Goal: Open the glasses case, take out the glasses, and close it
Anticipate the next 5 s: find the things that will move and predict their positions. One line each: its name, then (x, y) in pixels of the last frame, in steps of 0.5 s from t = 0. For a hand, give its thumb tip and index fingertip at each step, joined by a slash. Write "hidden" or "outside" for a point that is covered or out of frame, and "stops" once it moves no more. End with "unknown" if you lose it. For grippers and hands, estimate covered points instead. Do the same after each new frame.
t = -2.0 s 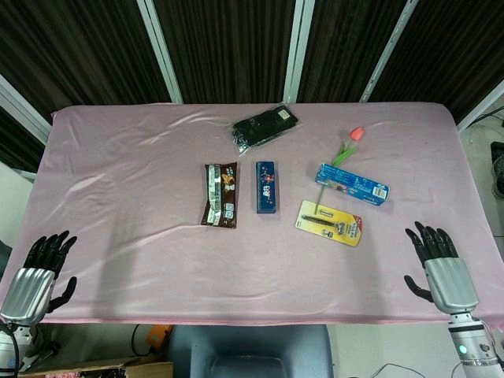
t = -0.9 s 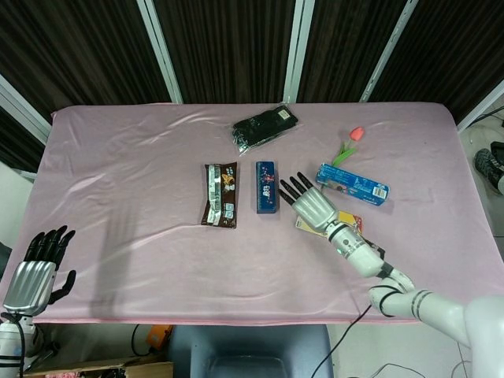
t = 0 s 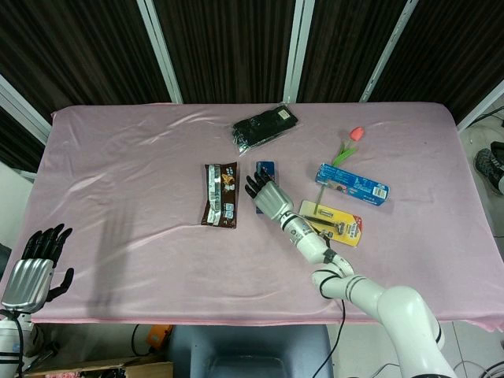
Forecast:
dark blue glasses case: (265, 187) (266, 188) (261, 202) (265, 231) (266, 241) (266, 243) (274, 244) (290, 246) (295, 244) stops
left robot hand: (71, 269)/(72, 229) (69, 269)/(69, 229) (71, 271)/(72, 231) (74, 275)/(76, 235) (75, 276)/(78, 236) (77, 276)/(80, 235) (80, 276)/(84, 236) (83, 278)/(87, 238) stops
right robot hand: (259, 203)/(247, 189) (265, 205)/(252, 195) (260, 218)/(247, 212) (265, 246)/(249, 242) (268, 251)/(247, 239) (272, 240)/(256, 227) (282, 238)/(270, 225) (300, 238)/(290, 223) (307, 241)/(296, 225) (312, 248)/(296, 230) (314, 252)/(297, 231)

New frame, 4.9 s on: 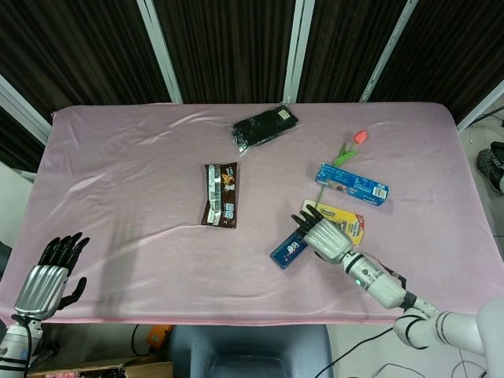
dark blue glasses case: (295, 244) (295, 244) (298, 248) (296, 246) (289, 243) (289, 243) (289, 243) (284, 251) (286, 268) (304, 269) (325, 255)
round wire-frame glasses: hidden hidden hidden hidden (298, 251) (298, 251) (298, 251) (295, 258) (299, 267) (315, 259) (326, 240)
left robot hand: (84, 279)/(89, 239) (84, 279)/(89, 239) (85, 279)/(91, 239) (86, 279)/(91, 239) (87, 279)/(93, 239) (87, 280)/(92, 240) (87, 280)/(92, 239) (87, 280)/(92, 240) (89, 281)/(96, 242) (95, 282)/(103, 244) (97, 281)/(105, 243)
right robot hand: (315, 252)/(298, 232) (310, 250)/(295, 230) (310, 248)/(297, 232) (306, 244)/(293, 228) (281, 229)/(265, 213) (285, 251)/(264, 230) (297, 271)/(280, 265) (293, 283)/(277, 275) (308, 292)/(296, 281) (338, 287)/(326, 277) (349, 266)/(335, 252)

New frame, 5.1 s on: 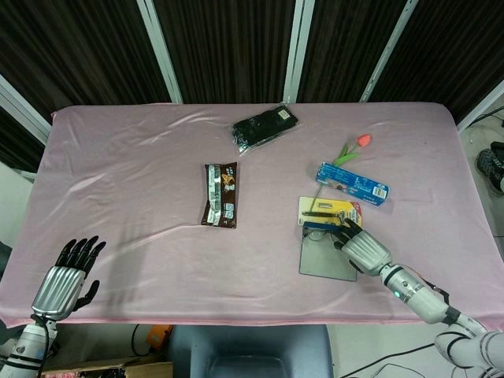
dark blue glasses case: (329, 251) (332, 237) (332, 235) (332, 235) (332, 235) (332, 235) (333, 235) (330, 235) (324, 232) (324, 232) (327, 214)
round wire-frame glasses: (328, 235) (328, 224) (328, 222) (328, 222) (328, 222) (328, 222) (328, 222) (324, 221) (318, 220) (322, 237) (326, 243)
yellow razor pack: (330, 214) (325, 202) stops
right robot hand: (350, 261)/(336, 246) (345, 248)/(333, 233) (353, 244)/(341, 225) (332, 218)/(320, 193) (331, 219)/(322, 200) (332, 218)/(326, 204) (332, 218)/(327, 205) (328, 217)/(324, 204) (322, 217)/(318, 203) (322, 216)/(319, 204) (328, 199)/(325, 187)

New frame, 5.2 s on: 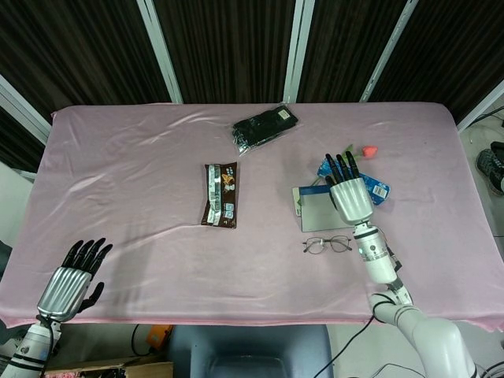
round wire-frame glasses: (328, 245) (328, 245) (328, 245) (328, 245) (328, 245) (328, 245) (328, 244) (327, 244) (315, 243) (265, 247) (229, 253)
right robot hand: (330, 193)/(328, 180) (331, 192)/(324, 170) (330, 204)/(318, 170) (336, 230)/(325, 201) (337, 245)/(333, 232) (332, 244)/(329, 235) (328, 244)/(326, 237) (325, 243)/(324, 237) (314, 241)/(312, 235) (264, 245)/(262, 239) (230, 252)/(222, 238)

